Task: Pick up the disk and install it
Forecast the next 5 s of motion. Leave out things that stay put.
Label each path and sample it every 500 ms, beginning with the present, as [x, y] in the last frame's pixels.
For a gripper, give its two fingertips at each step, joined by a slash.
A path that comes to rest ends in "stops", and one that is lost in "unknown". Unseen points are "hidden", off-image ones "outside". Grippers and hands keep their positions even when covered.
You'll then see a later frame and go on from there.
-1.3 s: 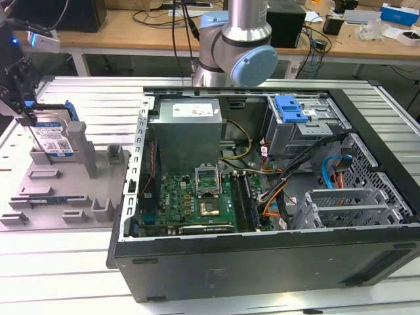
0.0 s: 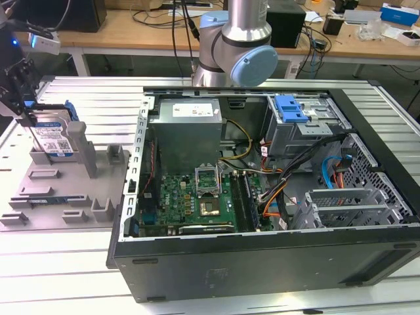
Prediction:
hard drive in blue caddy: [56, 134] [56, 134] [56, 134] [56, 134] [55, 132] [52, 128] [50, 123] [47, 118] [44, 113] [38, 100] [31, 83]
gripper: [34, 115]/[27, 126] [34, 115]/[27, 126] [34, 115]/[27, 126] [35, 115]/[27, 126] [34, 116]/[28, 126] [34, 118]/[29, 126] [33, 115]/[27, 124] [30, 109]/[24, 117] [23, 97]/[16, 105] [15, 83]/[8, 91] [5, 64]/outside

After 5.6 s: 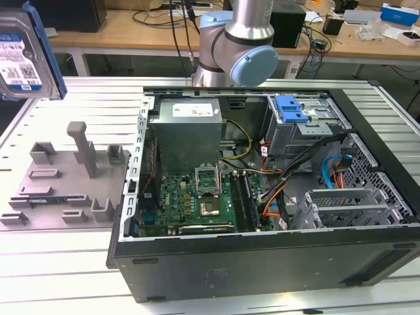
hard drive in blue caddy: [20, 54] [18, 50] [16, 45] [14, 41] [12, 36] [17, 36] [23, 38] [31, 41] [35, 44] [43, 48] [52, 53]
gripper: outside outside outside outside outside outside outside outside [1, 17]/outside [8, 21]/outside [19, 25]/[9, 33]

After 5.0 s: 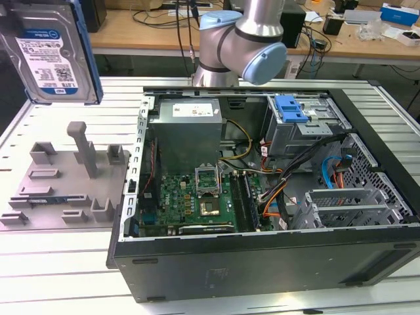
hard drive in blue caddy: [52, 53] [63, 56] [76, 60] [86, 64] [98, 68] [109, 72] [123, 77] [139, 82] [156, 87] [172, 93] [188, 98]
gripper: [19, 25]/[9, 33] [30, 29]/[21, 37] [42, 32]/[33, 40] [54, 36]/[46, 44] [65, 39]/[58, 48] [78, 43]/[71, 53] [90, 48]/[84, 58] [106, 53]/[101, 64] [122, 58]/[117, 70] [141, 64]/[138, 76] [161, 69]/[160, 82]

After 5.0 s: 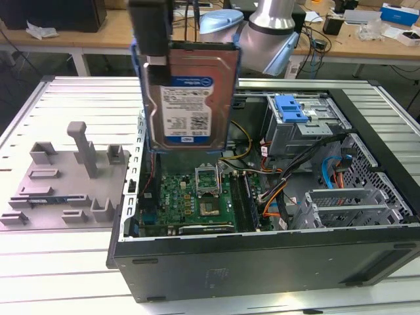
hard drive in blue caddy: [188, 98] [214, 104] [242, 112] [281, 122] [296, 126] [297, 126] [297, 126] [298, 127] [305, 127] [311, 126] [311, 125]
gripper: [161, 69]/[160, 82] [182, 75]/[182, 88] [210, 82]/[211, 95] [236, 88]/[240, 102] [266, 95]/[272, 111] [266, 96]/[272, 111] [266, 96]/[272, 111] [266, 96]/[272, 111] [277, 96]/[284, 111] [281, 96]/[288, 111] [282, 95]/[289, 110]

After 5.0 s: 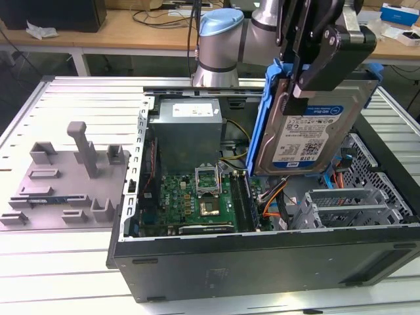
hard drive in blue caddy: [311, 125] [317, 127] [336, 129] [354, 130] [367, 131] [382, 132] [389, 133] [392, 133] [392, 133] [391, 135] [391, 136]
gripper: [282, 95]/[289, 110] [288, 96]/[296, 112] [309, 98]/[319, 114] [328, 100]/[339, 116] [343, 101]/[354, 117] [356, 102]/[368, 118] [369, 103]/[383, 119] [370, 104]/[383, 119] [370, 104]/[383, 119] [370, 104]/[383, 120] [369, 107]/[382, 123]

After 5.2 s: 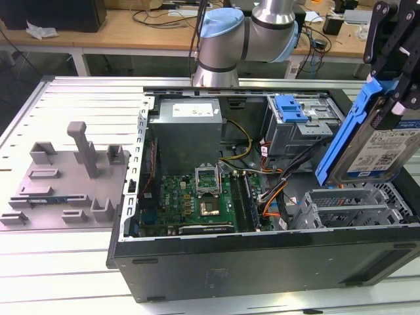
hard drive in blue caddy: [390, 137] [390, 141] [390, 144] [390, 148] [389, 153] [388, 157] [386, 160] [383, 163] [379, 168] [374, 175] [369, 182]
gripper: [368, 108]/[381, 124] [367, 112]/[380, 128] [367, 116]/[380, 132] [366, 120]/[379, 136] [366, 124]/[379, 140] [364, 129]/[377, 145] [362, 133]/[374, 149] [360, 136]/[372, 152] [357, 141]/[369, 158] [353, 149]/[364, 165] [348, 157]/[358, 173]

